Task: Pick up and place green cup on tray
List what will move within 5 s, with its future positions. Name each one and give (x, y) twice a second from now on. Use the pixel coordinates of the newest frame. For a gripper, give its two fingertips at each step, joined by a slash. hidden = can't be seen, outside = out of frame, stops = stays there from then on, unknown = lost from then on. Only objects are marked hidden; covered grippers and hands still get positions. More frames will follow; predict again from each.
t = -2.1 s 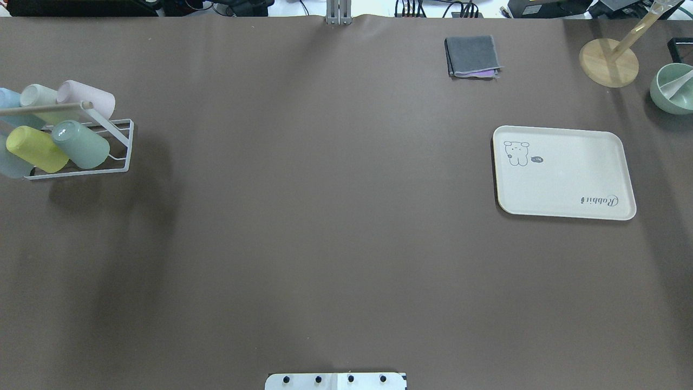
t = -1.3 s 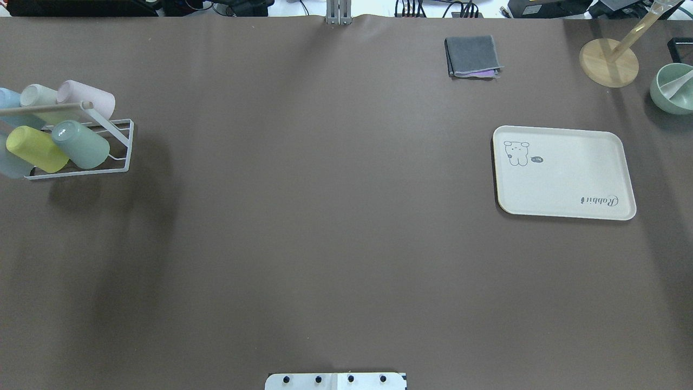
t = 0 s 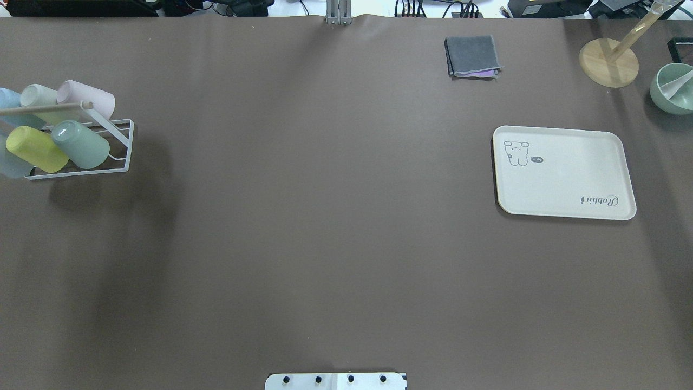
robot's left gripper: outside outside outside outside outside outside outside outside/(24, 129) (30, 97)/(40, 150) (54, 83)/(41, 132) (86, 98)/(63, 140)
robot's right gripper: outside outside outside outside outside (688, 152)/outside (656, 163)/outside (641, 170)/(682, 177) (641, 179)/(679, 185) (630, 177)/(665, 182) (620, 180)/(651, 185)

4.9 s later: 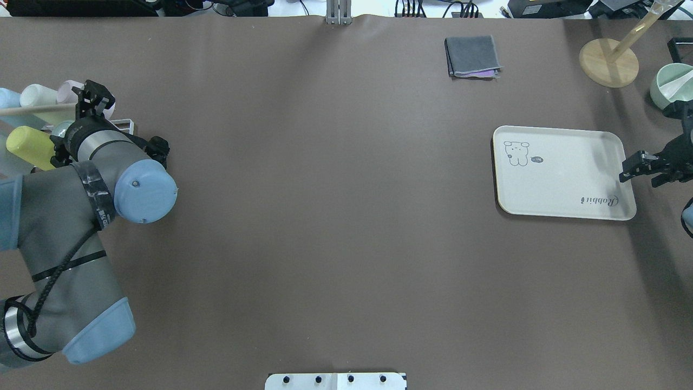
white rabbit tray: (564, 173) (565, 173) (565, 172) (548, 172) (502, 180) (427, 195) (352, 209) (342, 210) stops
robot's left gripper: (79, 94)/(57, 138) (99, 110)/(68, 145) (95, 119)/(58, 149) (105, 133)/(67, 158) (106, 136)/(69, 161) (107, 139)/(70, 162) (107, 140)/(71, 163) (105, 140)/(72, 160) (103, 138)/(71, 159) (103, 137)/(71, 158) (105, 133)/(73, 153)
robot's right gripper: (621, 179)/(653, 184) (623, 182)/(642, 185) (624, 181)/(630, 181) (618, 176)/(620, 177) (569, 167)/(571, 167) (465, 188)/(467, 188) (411, 207)/(413, 207) (396, 213)/(398, 213) (417, 195)/(429, 196) (437, 170)/(473, 177) (536, 153)/(576, 154)

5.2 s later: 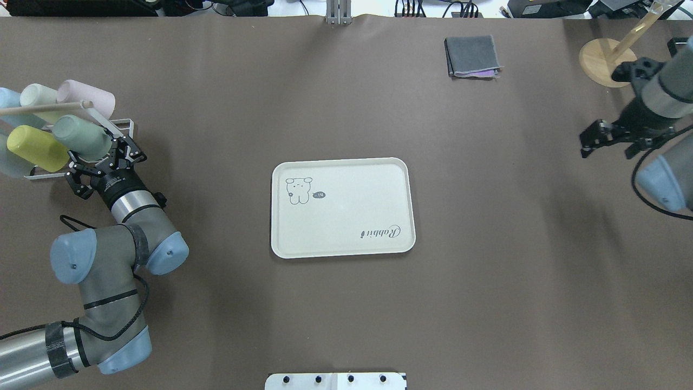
green cup: (82, 138) (80, 140) (77, 144) (75, 144) (69, 141) (50, 134) (56, 117) (96, 99) (126, 92) (149, 99) (174, 110)
robot's left gripper: (106, 133)/(73, 153) (101, 134)/(69, 154) (96, 135)/(62, 156) (93, 136)/(64, 154) (92, 134)/(63, 151) (65, 129)/(34, 147) (70, 112)/(39, 132) (120, 90)/(92, 111) (146, 84)/(125, 109) (160, 88)/(145, 115) (186, 97)/(177, 124)
robot's right gripper: (578, 155)/(619, 156) outside outside outside outside outside outside outside outside outside outside

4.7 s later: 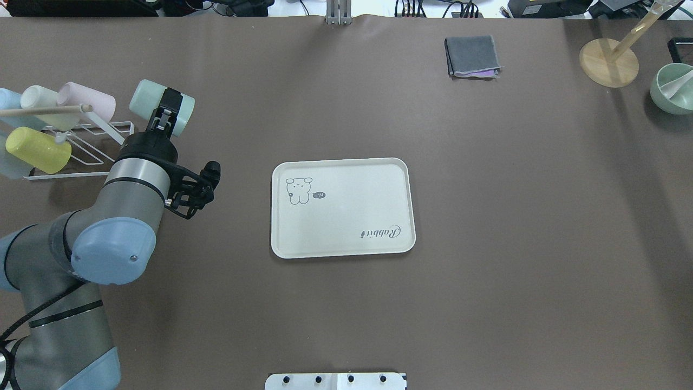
green cup: (162, 106) (186, 114) (216, 127) (257, 143) (304, 162) (341, 167) (357, 171) (350, 174) (351, 181) (348, 185) (338, 187)
robot's left gripper: (174, 93)/(162, 120) (196, 100)/(190, 128) (222, 107)/(221, 138) (252, 120)/(258, 154) (298, 146)/(309, 177) (337, 157)/(351, 185) (351, 161)/(366, 187) (341, 165)/(354, 190) (347, 174)/(359, 198) (344, 178)/(356, 201) (333, 178)/(346, 204)

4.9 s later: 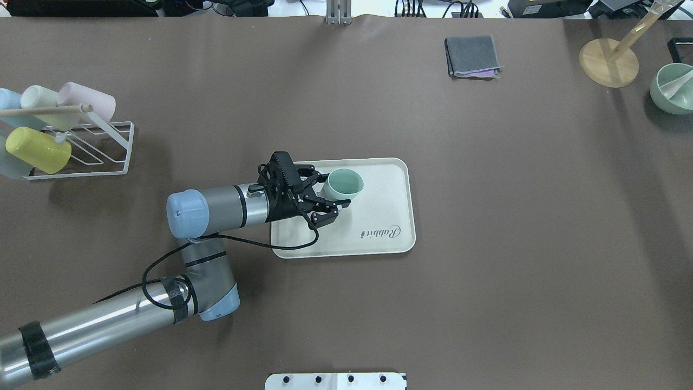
green cup: (342, 186) (326, 190) stops
robot's left gripper: (336, 179)/(349, 203) (325, 174)/(341, 207) (326, 172)/(343, 206) (328, 155)/(349, 189) (293, 110)/(317, 147) (238, 80)/(262, 119) (189, 69)/(219, 107) (112, 51)/(149, 81) outside/(27, 79) outside outside

